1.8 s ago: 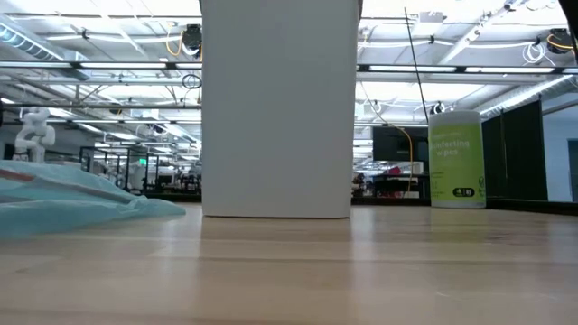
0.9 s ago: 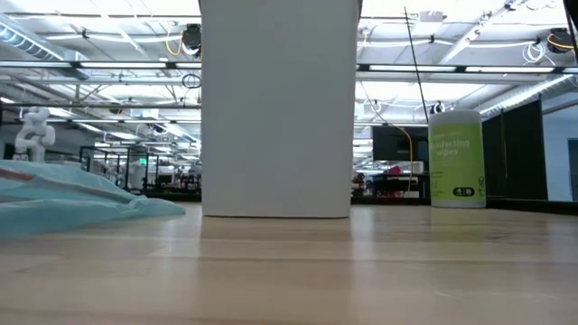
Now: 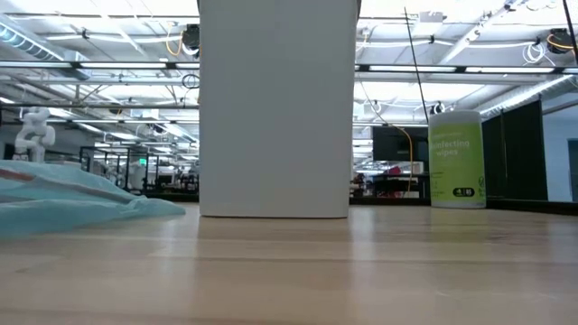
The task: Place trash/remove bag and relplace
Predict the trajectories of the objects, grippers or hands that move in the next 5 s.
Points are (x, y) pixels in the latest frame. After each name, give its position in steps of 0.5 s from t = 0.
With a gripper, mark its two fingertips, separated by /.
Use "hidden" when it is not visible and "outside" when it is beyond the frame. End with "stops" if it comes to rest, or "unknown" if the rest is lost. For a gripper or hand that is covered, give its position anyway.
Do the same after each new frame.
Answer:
filled teal trash bag: hidden hidden (397, 2) (421, 69) (445, 136) (460, 175) (464, 172) (464, 166) stops
robot's right gripper: outside outside outside (422, 8)/(422, 8) (430, 115)/(430, 115) (452, 175)/(452, 175) (457, 171)/(458, 171) (443, 126)/(455, 123) (427, 105)/(435, 105) (429, 100)/(435, 101) (418, 96)/(425, 99)

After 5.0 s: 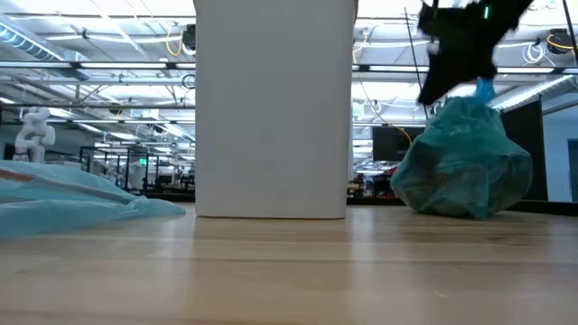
filled teal trash bag: (462, 162) (476, 174) (484, 174) stops
empty light blue trash bag: (50, 200) (50, 200) (50, 200) (50, 200) (50, 200) (50, 201) (50, 201) (52, 186) (59, 147) (69, 107) (117, 69)
robot's left gripper: outside outside outside outside (70, 83)/(69, 82) (20, 159)/(14, 153) (6, 206)/outside (6, 189)/(6, 189) outside outside outside
robot's right gripper: (418, 96)/(425, 99) (452, 163)/(452, 163) (472, 157)/(472, 157) (448, 113)/(448, 113) (448, 112)/(448, 112) (446, 111)/(446, 111) (445, 111)/(445, 111) (446, 109)/(446, 109) (433, 90)/(433, 90) (404, 9)/(404, 9) outside

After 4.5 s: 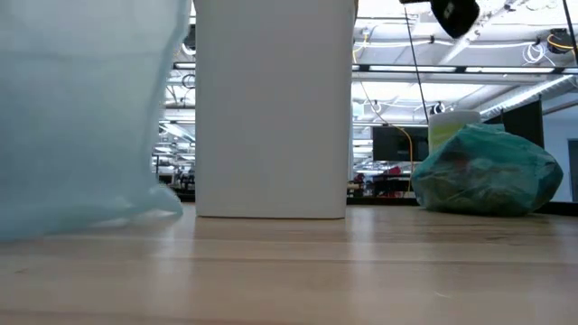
empty light blue trash bag: (72, 103) (120, 67) (168, 31) (198, 5) (180, 5) (170, 5) hidden hidden (203, 9) (203, 9) hidden
robot's right gripper: (402, 4)/(402, 4) outside outside outside outside outside outside outside outside outside outside

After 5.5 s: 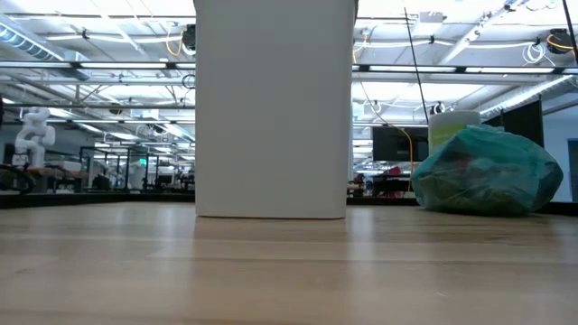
robot's left gripper: outside outside outside outside outside outside outside outside outside outside (178, 22)/(178, 22)

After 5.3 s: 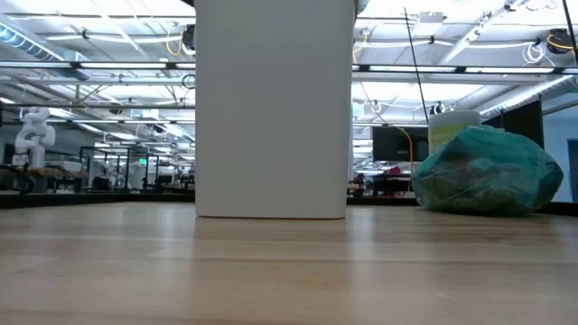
robot's left gripper: (201, 8)/(201, 8) outside outside outside outside outside outside outside outside outside (275, 28)/(275, 28)

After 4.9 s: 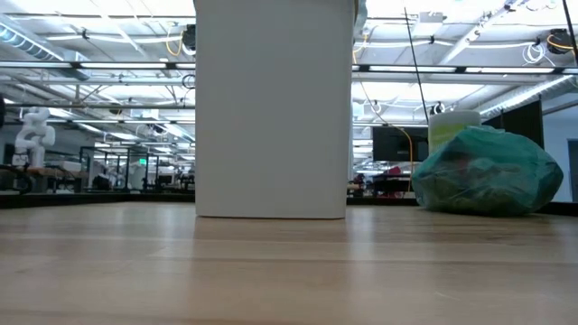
white trash bin: (273, 97) (284, 101) (294, 105) (296, 103) (335, 113) (347, 117) (347, 116) (343, 110) (339, 104) stops
empty light blue trash bag: (278, 23) (279, 25) (279, 27) (275, 23) (326, 28) (341, 29) (342, 32) (341, 36) hidden hidden hidden
robot's left gripper: (271, 14)/(271, 14) (277, 56)/(277, 56) (270, 21)/(271, 18) (267, 46)/(268, 44) (278, 45)/(278, 45) (269, 19)/(269, 19) outside outside outside outside outside
robot's right gripper: outside outside outside outside outside outside (321, 62)/(321, 62) (296, 78)/(296, 78) (291, 36)/(291, 36) (300, 8)/(300, 8) (302, 13)/(302, 13)

